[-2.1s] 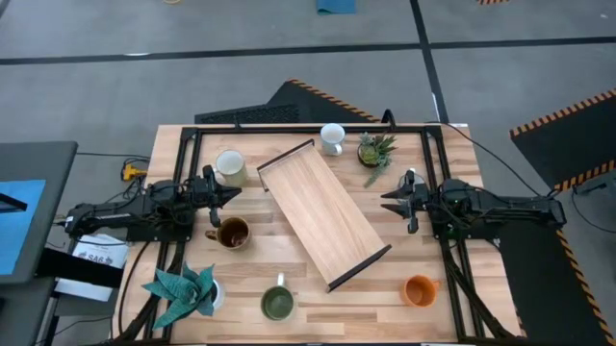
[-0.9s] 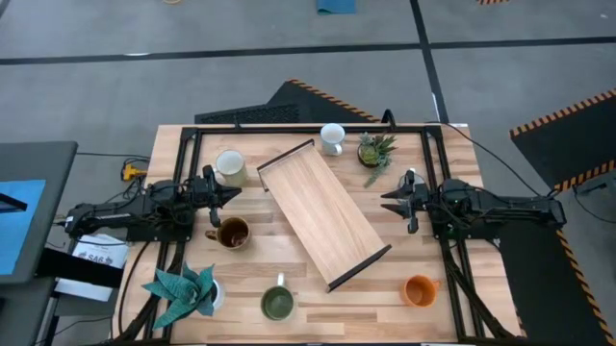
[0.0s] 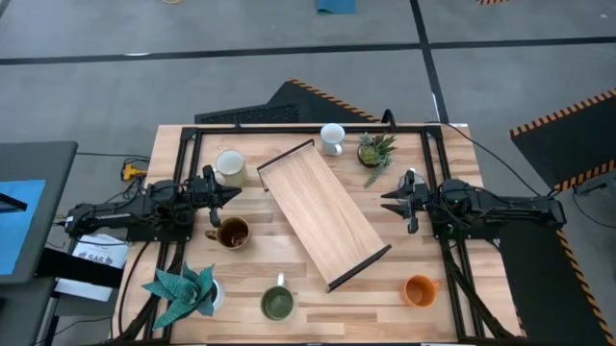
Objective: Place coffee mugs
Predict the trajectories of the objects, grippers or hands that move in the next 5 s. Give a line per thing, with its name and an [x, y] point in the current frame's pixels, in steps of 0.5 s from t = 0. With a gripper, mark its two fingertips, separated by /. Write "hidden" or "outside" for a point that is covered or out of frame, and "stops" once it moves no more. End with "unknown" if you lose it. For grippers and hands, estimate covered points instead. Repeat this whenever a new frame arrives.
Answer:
pale green mug: [230, 168] [230, 168] [230, 168] [230, 168] [230, 168] [230, 168] [230, 168] [230, 168] [230, 168] [224, 166] [247, 149]
robot's left gripper: [242, 191]/[242, 191] [242, 191]/[242, 191] [242, 191]/[242, 191] [242, 191]/[242, 191] [242, 191]/[242, 191] [236, 176]/[236, 176] [234, 156]/[240, 164] [232, 164]/[239, 173] [232, 167]/[239, 176] [232, 171]/[232, 172] [242, 148]/[242, 149]

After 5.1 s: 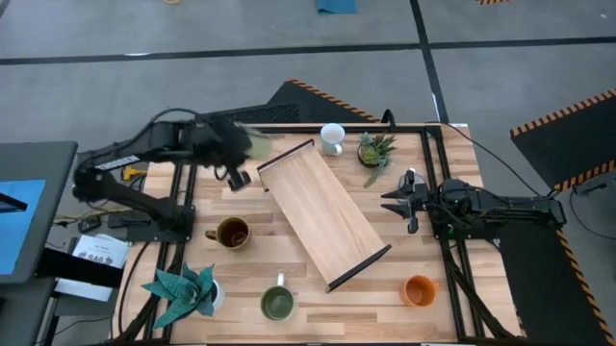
pale green mug: [253, 145] [261, 154] [270, 162] [278, 171] stops
robot's left gripper: [253, 157]/[253, 157] [283, 196]/[283, 196] [280, 185]/[280, 186] [280, 180]/[280, 183] [283, 170]/[282, 180] [273, 139]/[276, 152] [251, 164]/[253, 176] [244, 185]/[245, 195] [246, 197]/[246, 208] stops
robot's right gripper: [381, 206]/[381, 197] [381, 206]/[381, 197] [381, 206]/[381, 197] [381, 206]/[381, 197] [381, 206]/[381, 196] [381, 206]/[381, 196] [381, 206]/[381, 197] [381, 206]/[381, 197] [411, 185]/[408, 175] [381, 179]/[379, 170] [376, 196]/[380, 189]

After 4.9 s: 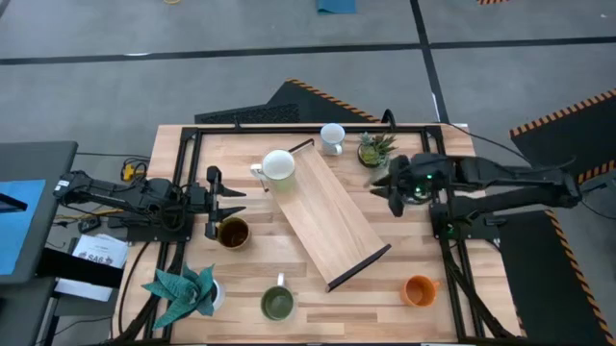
blue and white patterned mug: [412, 188] [412, 188] [405, 189] [398, 190] [373, 180] [349, 170] hidden hidden hidden hidden [318, 165]
robot's right gripper: [370, 193]/[372, 185] [394, 194]/[401, 189] [399, 194]/[407, 190] [401, 196]/[405, 192] [390, 180]/[392, 178] [340, 171]/[341, 169] [317, 178]/[317, 175] [313, 181]/[314, 178] [311, 180]/[312, 176] [311, 181]/[314, 170] [320, 168]/[324, 156]

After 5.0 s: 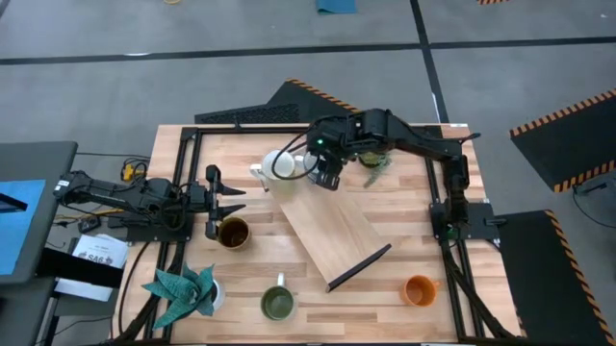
light turquoise mug: hidden hidden hidden [332, 139] [332, 139] [332, 139] [333, 139] [344, 119] [359, 140] [351, 193] [344, 201]
robot's right gripper: [320, 168]/[324, 156] [344, 158]/[349, 146] [353, 155]/[361, 145] [342, 131]/[351, 130] [337, 131]/[346, 132] [337, 132]/[345, 133] [342, 131]/[344, 131] [356, 111]/[357, 111] [372, 129]/[373, 128] [360, 178]/[360, 177] [348, 196]/[348, 194]

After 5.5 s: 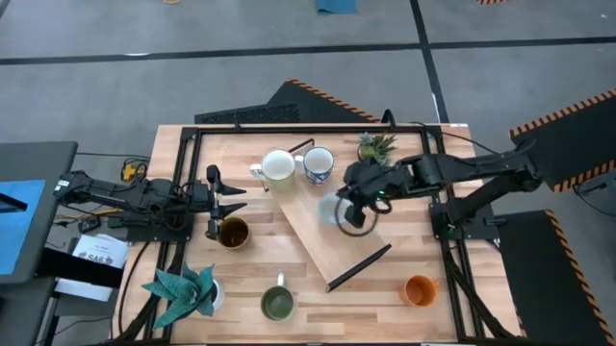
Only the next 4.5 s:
light turquoise mug: [336, 209] [331, 201] [332, 197] stops
robot's left gripper: [246, 192]/[247, 202] [246, 192]/[247, 202] [246, 192]/[247, 202] [246, 192]/[247, 203] [246, 193]/[247, 203] [246, 193]/[247, 203] [246, 193]/[247, 203] [242, 206]/[241, 216] [239, 208]/[239, 217] [234, 216]/[235, 224]
robot's right gripper: [337, 194]/[338, 192] [333, 188]/[334, 186] [332, 188]/[336, 182] [336, 181]/[340, 174] [363, 177]/[367, 169] [377, 176]/[382, 170] [370, 197]/[370, 189] stops

